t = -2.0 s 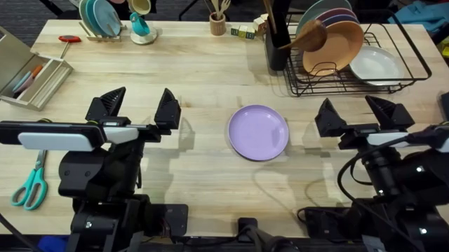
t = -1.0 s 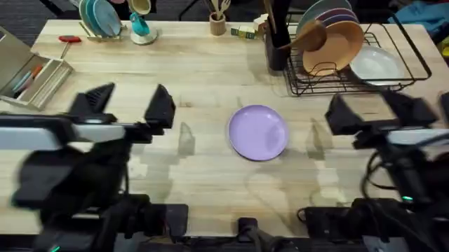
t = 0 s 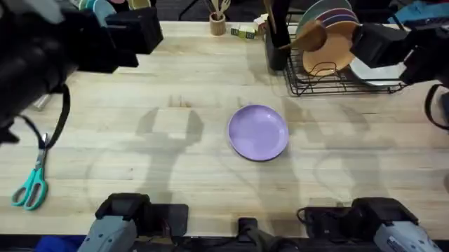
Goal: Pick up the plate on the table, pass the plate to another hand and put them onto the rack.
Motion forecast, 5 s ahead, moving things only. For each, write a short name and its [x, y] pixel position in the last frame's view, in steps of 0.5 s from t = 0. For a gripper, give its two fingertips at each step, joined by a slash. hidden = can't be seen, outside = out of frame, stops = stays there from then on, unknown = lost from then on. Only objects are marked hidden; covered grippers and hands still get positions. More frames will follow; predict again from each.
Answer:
purple plate: [258, 132] [258, 132] [258, 132] [258, 132] [258, 132] [258, 132] [258, 132] [258, 132] [254, 132] [254, 129] [258, 117]
left gripper: [87, 10]/[152, 10] [97, 21]/[158, 21] [118, 39]/[175, 39] [155, 66]/[207, 67] [195, 85]/[239, 86] [208, 103]/[248, 104] [212, 113]/[250, 115] [213, 119]/[249, 122] [222, 123]/[239, 125] [230, 121]/[235, 122] [235, 105]/[240, 105]
right gripper: [360, 27]/[420, 24] [360, 27]/[420, 24] [357, 31]/[416, 28] [351, 41]/[407, 37] stops

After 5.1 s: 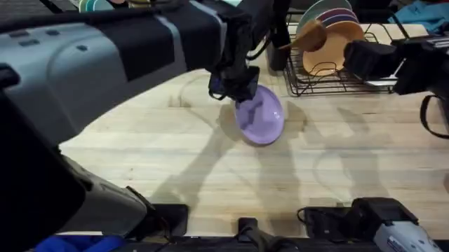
purple plate: [259, 114] [250, 97] [245, 80] [254, 64] [260, 54] stops
left gripper: [236, 102]/[241, 102] [226, 85]/[231, 84] [220, 68]/[224, 67] [223, 55]/[227, 52] [225, 48]/[229, 44] stops
right gripper: [350, 43]/[405, 40] [349, 43]/[404, 40] [348, 43]/[402, 41] [347, 43]/[398, 44] [343, 42]/[387, 49] [334, 39]/[363, 57] [327, 39]/[354, 60] [321, 40]/[348, 62] [305, 47]/[332, 67] [286, 60]/[308, 73] [289, 65]/[299, 71]

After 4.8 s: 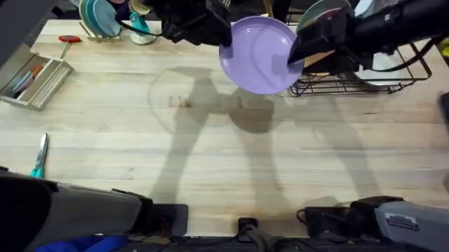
purple plate: [262, 55] [261, 57] [260, 58] [260, 56] [267, 48] [309, 26] [365, 0] [410, 1] [404, 7] [387, 20] [358, 29]
left gripper: [226, 49]/[230, 46] [226, 49]/[230, 46] [215, 51]/[244, 40] [197, 50]/[234, 33] [170, 47]/[204, 24] [139, 44]/[168, 18] [130, 46]/[160, 21] stops
right gripper: [288, 64]/[300, 71] [292, 67]/[296, 69] [292, 63]/[297, 67] [292, 59]/[296, 62] [300, 46]/[304, 50] [333, 17]/[337, 21] outside outside outside [418, 1]/[422, 5] [376, 8]/[379, 13]

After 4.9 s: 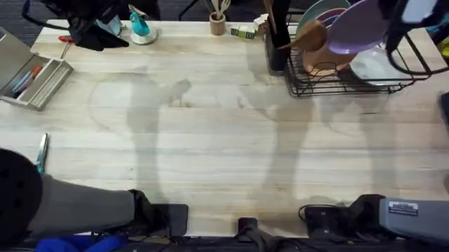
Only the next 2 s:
purple plate: [360, 26] [348, 40] [338, 55] [335, 61] [337, 62]
right gripper: [380, 6]/[383, 11] [361, 17]/[364, 21] [347, 29]/[348, 33] [344, 29]/[344, 41] [348, 16]/[349, 50]

